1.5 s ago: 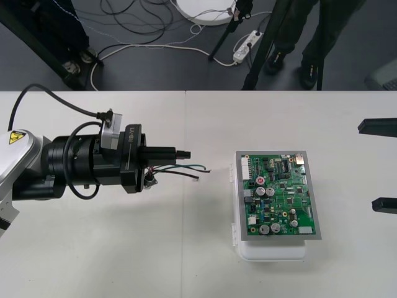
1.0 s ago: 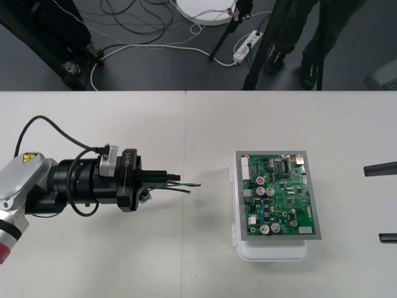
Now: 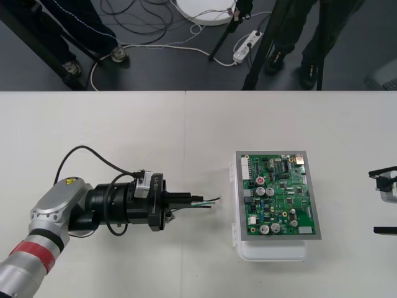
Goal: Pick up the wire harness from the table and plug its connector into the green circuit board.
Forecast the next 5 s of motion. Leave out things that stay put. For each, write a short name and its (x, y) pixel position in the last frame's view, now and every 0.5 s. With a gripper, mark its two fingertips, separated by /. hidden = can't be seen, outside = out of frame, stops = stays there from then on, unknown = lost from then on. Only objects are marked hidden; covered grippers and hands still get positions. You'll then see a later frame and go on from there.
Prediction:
wire harness: (189, 206) (196, 201) (203, 196) (207, 197) (210, 199) (213, 201) (215, 203) stops
robot's left gripper: (186, 204)/(186, 202) (198, 196)/(198, 195) (204, 192)/(204, 191) (211, 199)/(211, 198) (216, 199)/(216, 197) (223, 203)/(223, 201) (226, 204)/(226, 203) (228, 204)/(228, 202) stops
robot's right gripper: (374, 224)/(370, 177) (360, 230)/(353, 185) (344, 225)/(342, 183) (337, 218)/(336, 178) (324, 214)/(322, 175) (320, 213)/(316, 175) (318, 213)/(313, 174) (315, 212)/(309, 173) stops

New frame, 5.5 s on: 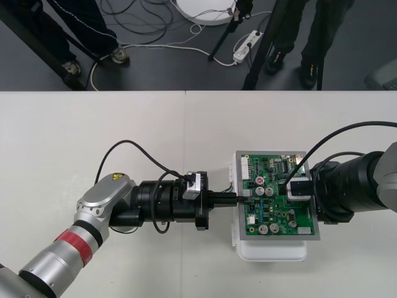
robot's left gripper: (233, 204)/(233, 203) (233, 204)/(233, 203) (233, 204)/(233, 203) (232, 206)/(232, 199) (211, 215)/(209, 176) (184, 206)/(182, 168) (150, 206)/(153, 166) (119, 204)/(128, 163) (95, 203)/(112, 159) (86, 195)/(103, 146) (73, 190)/(91, 140)
robot's right gripper: (312, 213)/(307, 175) (312, 213)/(307, 175) (312, 213)/(307, 175) (312, 213)/(307, 174) (316, 211)/(312, 173) (339, 200)/(338, 161) (362, 193)/(364, 153) (392, 184)/(387, 136) outside outside outside/(389, 144)

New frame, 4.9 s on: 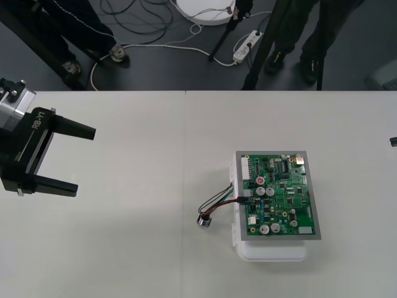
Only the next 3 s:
robot's left gripper: (73, 191)/(91, 141) (77, 189)/(95, 137) (77, 195)/(95, 141) (76, 199)/(94, 145) stops
robot's right gripper: outside/(390, 144) outside/(384, 148) outside/(384, 150) outside/(384, 150) outside/(384, 153) outside/(383, 158) (396, 214)/(382, 160)

